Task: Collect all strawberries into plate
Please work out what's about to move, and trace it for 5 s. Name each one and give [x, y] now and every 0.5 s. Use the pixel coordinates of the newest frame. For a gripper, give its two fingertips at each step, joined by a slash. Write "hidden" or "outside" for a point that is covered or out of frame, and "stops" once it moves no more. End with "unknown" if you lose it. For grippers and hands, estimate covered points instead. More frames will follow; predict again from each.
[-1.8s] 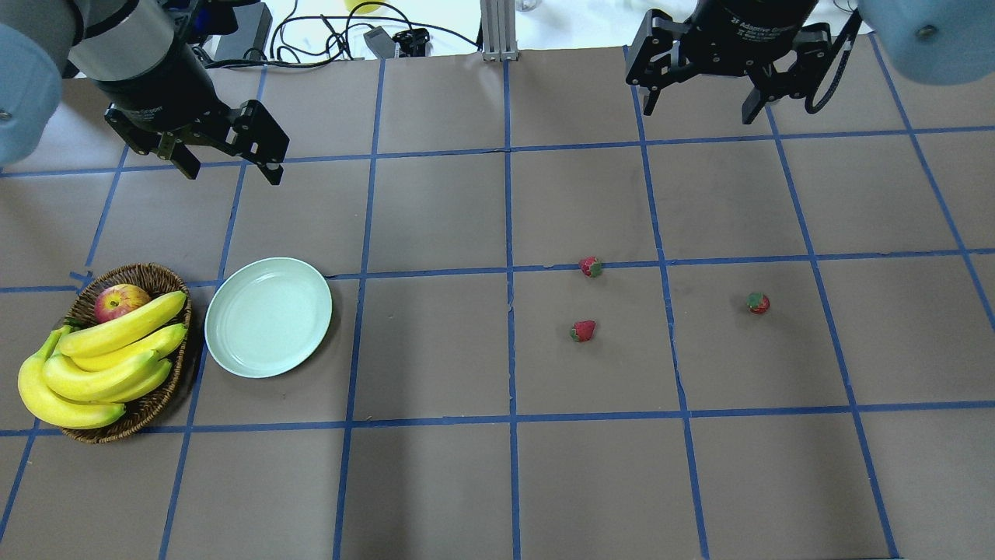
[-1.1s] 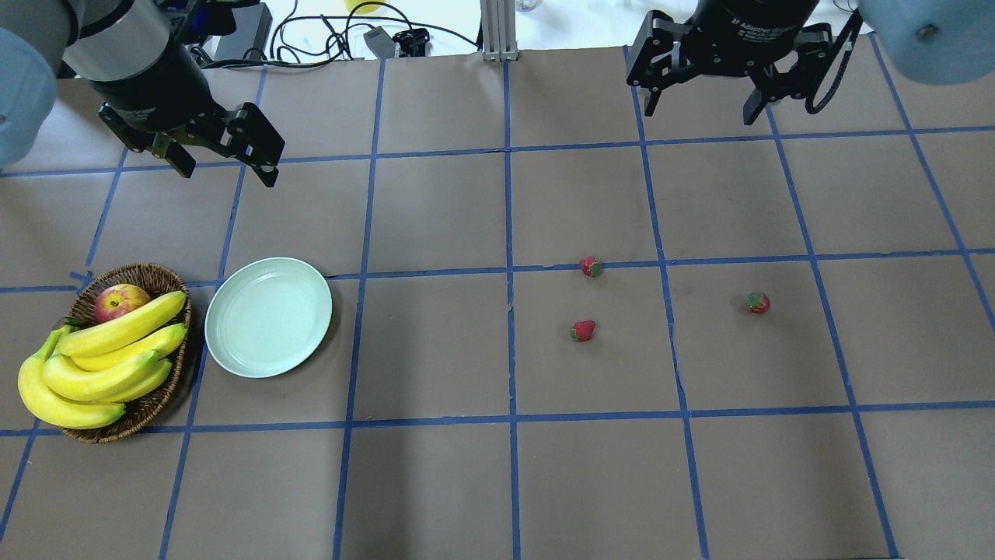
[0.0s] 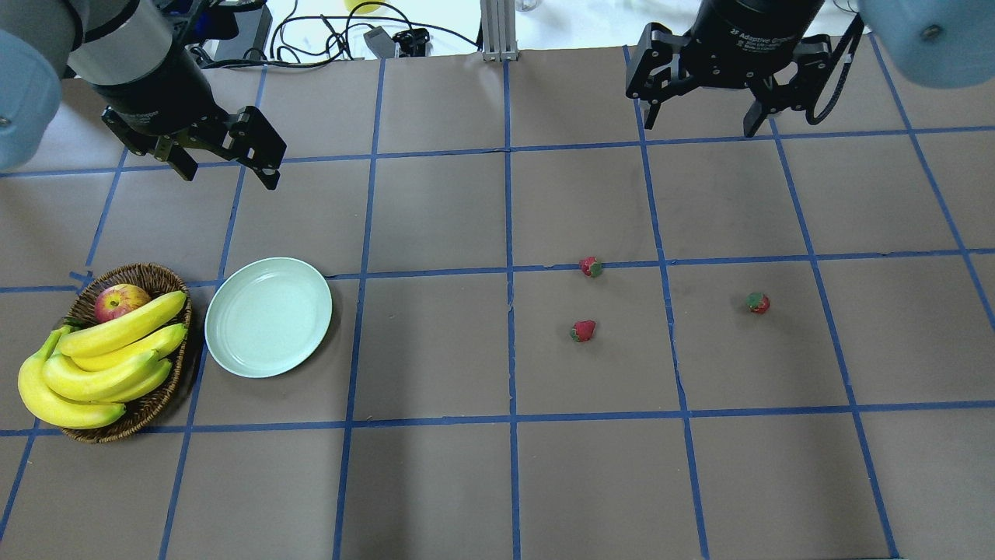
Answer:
red strawberry: [583, 331] [583, 331] [583, 331] [583, 331] [583, 331] [583, 331] [576, 321] [517, 319] [462, 320] [441, 307] [437, 292]
robot's right gripper: [651, 122]/[742, 130] [615, 180]/[701, 185] [576, 270]/[645, 276] [550, 322]/[608, 330] [561, 336]/[611, 342] [560, 333]/[605, 339] [566, 324]/[587, 327] [509, 317]/[529, 324] [434, 321]/[453, 329] [437, 297]/[488, 313] [517, 244]/[571, 258]

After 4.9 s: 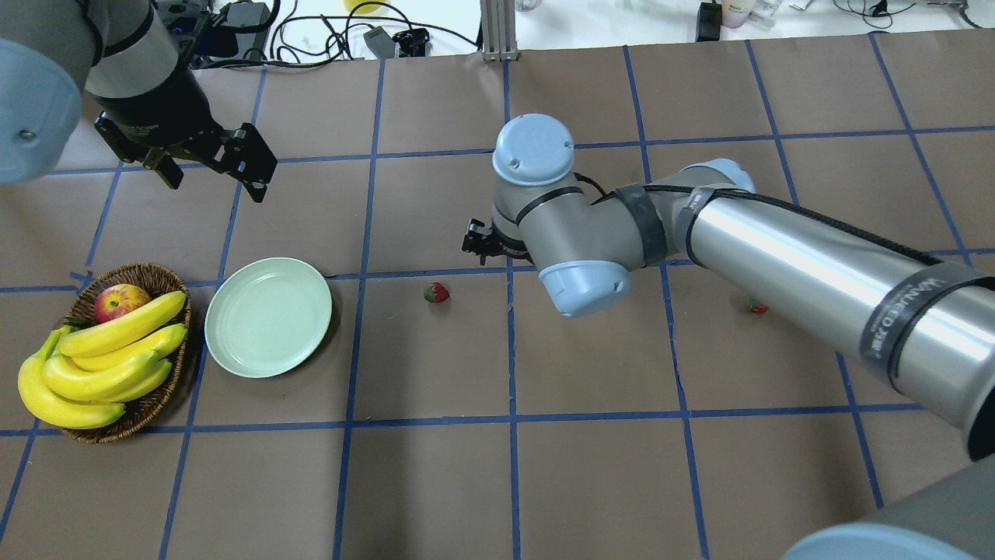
red strawberry: hidden hidden [591, 266] [591, 266] [589, 262] [549, 261] [502, 272] [482, 289] [466, 301] stops
robot's right gripper: [489, 258]/[544, 272] [570, 241]/[622, 252] [581, 261]/[620, 269] [577, 264]/[609, 271] [582, 260]/[601, 264] [548, 244]/[567, 251] [474, 288]/[493, 295] [458, 311]/[477, 316] [462, 289]/[518, 301] [572, 246]/[632, 253] [681, 258]/[741, 261]

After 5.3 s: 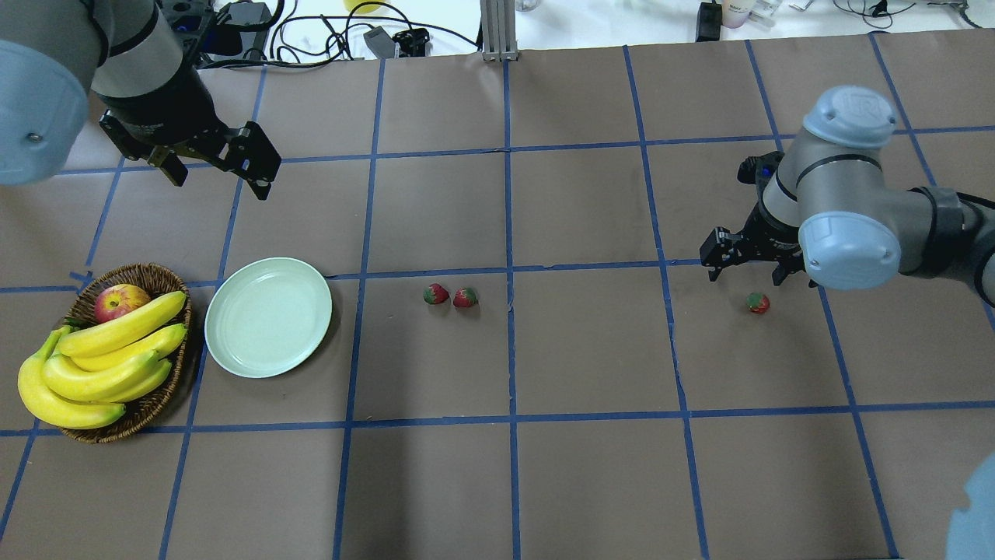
red strawberry: [757, 303] [757, 303] [757, 303] [757, 303] [760, 301] [714, 286] [602, 281] [494, 312] [449, 334] [440, 350] [441, 355]
robot's right gripper: [715, 275]/[774, 280] [719, 298]/[773, 303] [725, 298]/[774, 302] [733, 300]/[781, 303] [746, 302]/[772, 304] [725, 284]/[747, 285] [591, 279]/[614, 280] [468, 309]/[491, 313] [436, 335]/[457, 339] [425, 329]/[470, 337] [462, 290]/[523, 300]

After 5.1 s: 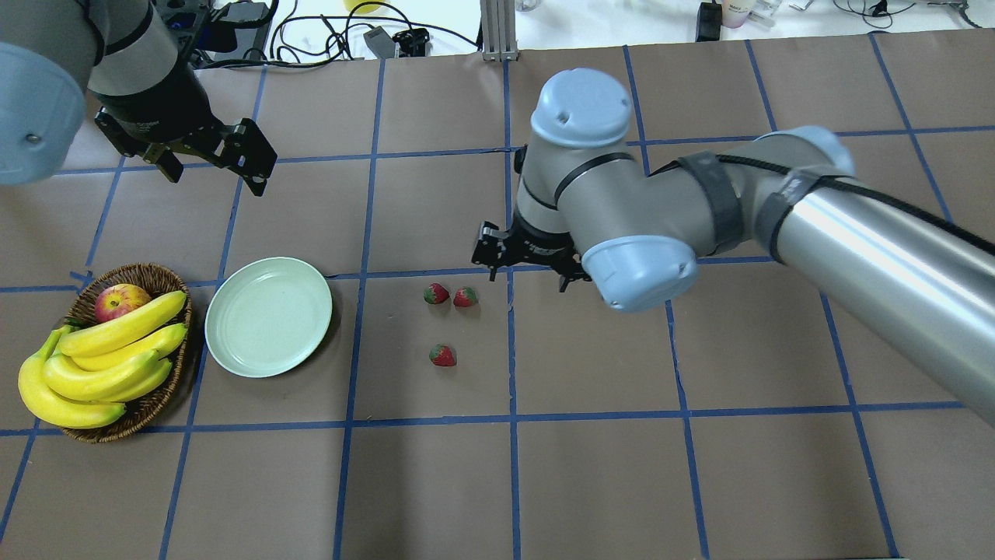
robot's left gripper: [182, 178]/[259, 189] [185, 178]/[262, 189] [194, 167]/[271, 175] [201, 171]/[279, 177] stops
robot's right gripper: [494, 276]/[557, 287] [602, 204]/[677, 211] [655, 121]/[741, 130] [665, 88]/[753, 99] [665, 77]/[752, 89] [660, 79]/[745, 92] [659, 85]/[743, 97] [657, 95]/[739, 107] [657, 91]/[740, 104] [660, 76]/[745, 89] [661, 68]/[752, 81]

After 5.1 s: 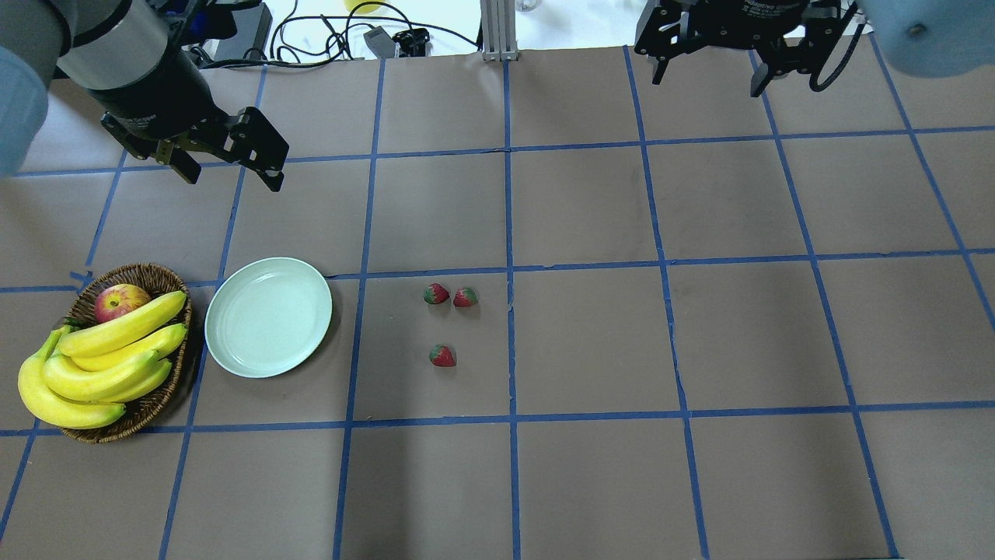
red strawberry: [437, 292] [437, 292] [437, 292] [437, 292] [437, 292] [437, 292] [437, 292] [437, 292] [437, 292] [421, 267] [339, 240]
robot's left gripper: [201, 178]/[277, 184] [201, 179]/[277, 185] [201, 179]/[277, 184] [205, 179]/[280, 185] [268, 200]/[332, 206] [344, 226]/[400, 225] [385, 260]/[438, 256] [403, 281]/[452, 278] [417, 295]/[450, 293] [419, 271]/[437, 271] [329, 220]/[347, 222]
robot's right gripper: [660, 76]/[750, 88] [660, 87]/[748, 89] [671, 96]/[758, 90] [681, 96]/[769, 89] [682, 104]/[772, 97] [679, 112]/[768, 106] [671, 116]/[758, 110] stops

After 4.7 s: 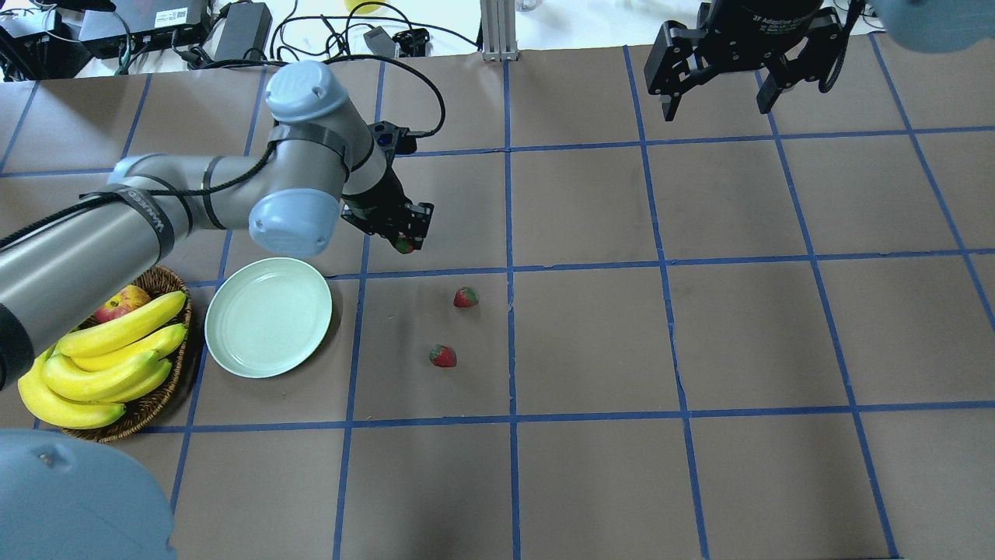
red strawberry: [407, 241] [284, 240] [268, 259] [265, 282] [262, 304] stops
red strawberry: [465, 297] [465, 297] [465, 297] [465, 297] [465, 297] [465, 297] [465, 297] [465, 297] [460, 296] [443, 269] [366, 242]
robot's left gripper: [396, 241]/[414, 242] [273, 234]/[291, 238] [244, 292]/[262, 295] [233, 293]/[267, 299] [266, 247]/[314, 265] [362, 236]/[414, 248] [426, 258]/[475, 266] [437, 281]/[483, 290] [451, 290]/[476, 295] [454, 277]/[470, 280] [363, 233]/[380, 235]
robot's right gripper: [670, 113]/[758, 107] [671, 113]/[759, 107] [671, 106]/[760, 100] [671, 98]/[759, 92] stops

